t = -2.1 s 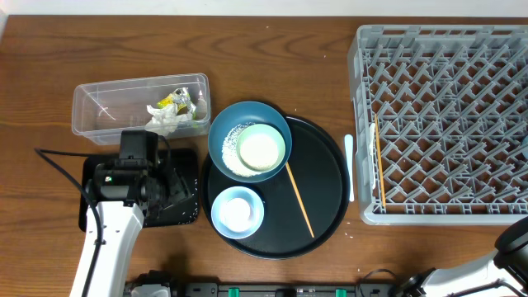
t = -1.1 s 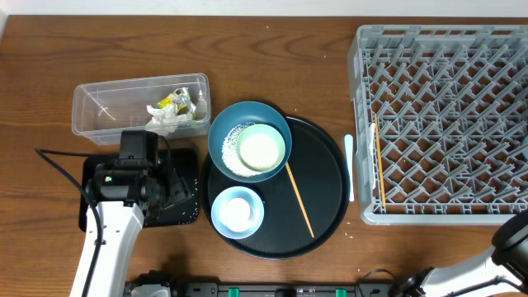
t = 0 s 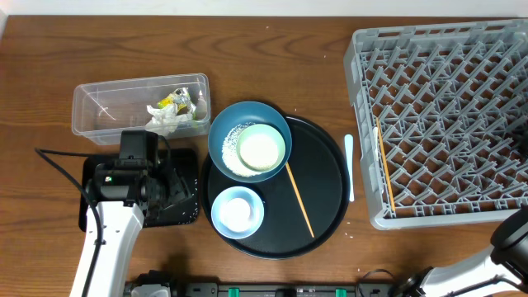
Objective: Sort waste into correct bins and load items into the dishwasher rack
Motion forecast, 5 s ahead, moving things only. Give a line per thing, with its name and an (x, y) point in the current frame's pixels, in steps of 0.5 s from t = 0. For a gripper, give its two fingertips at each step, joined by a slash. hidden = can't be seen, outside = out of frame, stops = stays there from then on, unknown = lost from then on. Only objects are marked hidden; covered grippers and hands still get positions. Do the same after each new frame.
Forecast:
robot's right gripper: (525, 154)/outside (502, 163)/(511, 172) (480, 167)/(491, 175) (494, 149)/(506, 157) outside outside outside outside outside outside outside

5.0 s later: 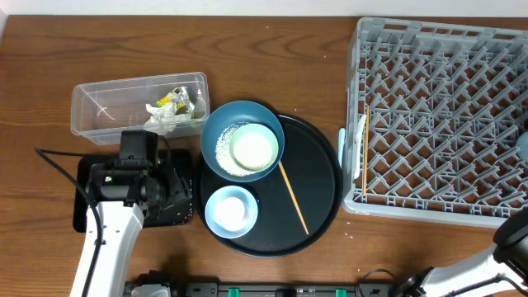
pale pink cup: (231, 211) (231, 211) (231, 211) (231, 211) (231, 211) hidden hidden hidden hidden (267, 146) (381, 87)
robot's left gripper: (155, 203)/(183, 189) (155, 203)/(183, 189) (155, 203)/(183, 190) (155, 203)/(183, 190) (129, 213)/(155, 194) (120, 221)/(144, 198) stops
robot's right gripper: outside outside outside (420, 98)/(450, 105) (309, 141)/(334, 129) (225, 214)/(243, 182) (219, 228)/(236, 196) (222, 225)/(237, 199) (229, 221)/(241, 204) (242, 164)/(258, 148) (398, 75)/(422, 76)

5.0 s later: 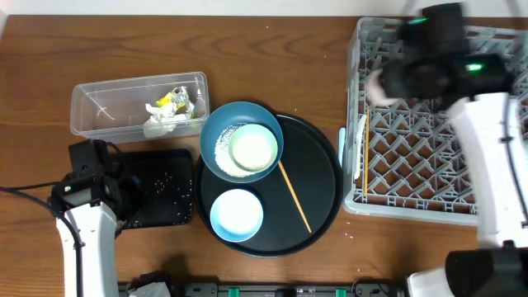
pale pink cup: (381, 87) (496, 81) (526, 94) (524, 111) (522, 115) (521, 116) (520, 116) (520, 116) (520, 114) stops
robot's right gripper: (398, 75)/(422, 76) (525, 65)/outside outside outside (512, 87)/outside (389, 95)/(398, 97) (333, 129)/(343, 127) (337, 152)/(347, 151) (338, 156)/(349, 155) (345, 160)/(356, 159) (344, 159)/(357, 158)

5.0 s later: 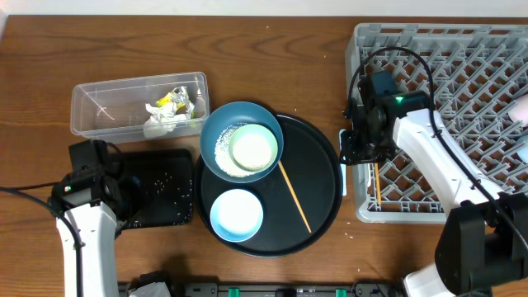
light blue bowl: (237, 215) (237, 215) (237, 215) (238, 215) (250, 203) (318, 124) (447, 48) (509, 37) (517, 73) (503, 82) (489, 91)
robot's right gripper: (344, 159)/(357, 158) (320, 150)/(340, 146) (261, 196)/(281, 186) (256, 211)/(270, 205) (265, 199)/(265, 199) (345, 115)/(345, 115) (492, 51)/(492, 51) outside outside (519, 67)/outside (482, 59)/(513, 54)

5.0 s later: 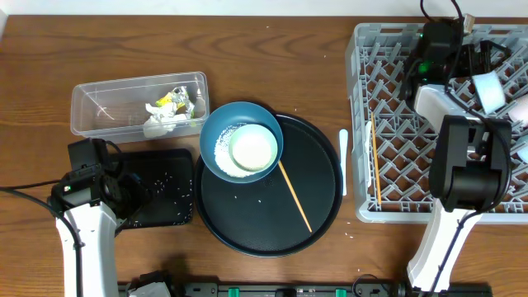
mint green bowl: (253, 148) (253, 148) (253, 148) (253, 148) (253, 148) (253, 148) (253, 148) (249, 148) (240, 150) (234, 151) (232, 151)
robot's left gripper: (121, 218)/(144, 196) (121, 218)/(144, 196) (121, 219)/(144, 196) (122, 219)/(145, 196) (158, 175)/(188, 164) (240, 137)/(269, 140) (255, 135)/(282, 138) (252, 145)/(278, 148) (239, 153)/(263, 156) (249, 156)/(261, 157) (255, 157)/(256, 157)
robot's right gripper: (483, 59)/(514, 54) (498, 54)/outside (430, 89)/(476, 91) (328, 120)/(362, 112) (322, 141)/(356, 137) (376, 138)/(412, 146) (381, 143)/(419, 150) stops

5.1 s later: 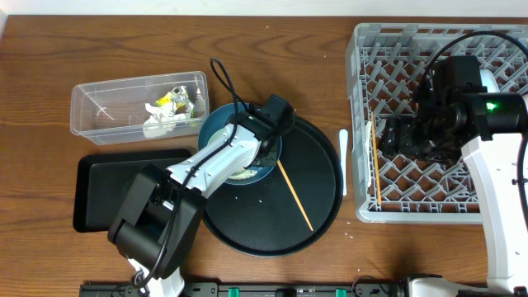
mint green bowl: (232, 151) (231, 148) (194, 150) (182, 157) (170, 163) (164, 161) (163, 152) (158, 150) (154, 151) stops
robot's left gripper: (255, 157)/(256, 157) (255, 145)/(256, 145) (220, 143)/(221, 142) (193, 143)/(194, 142) (172, 152)/(172, 151) (161, 144)/(161, 143) (160, 141)/(160, 141) (152, 140)/(152, 140) (150, 142)/(150, 141) stops

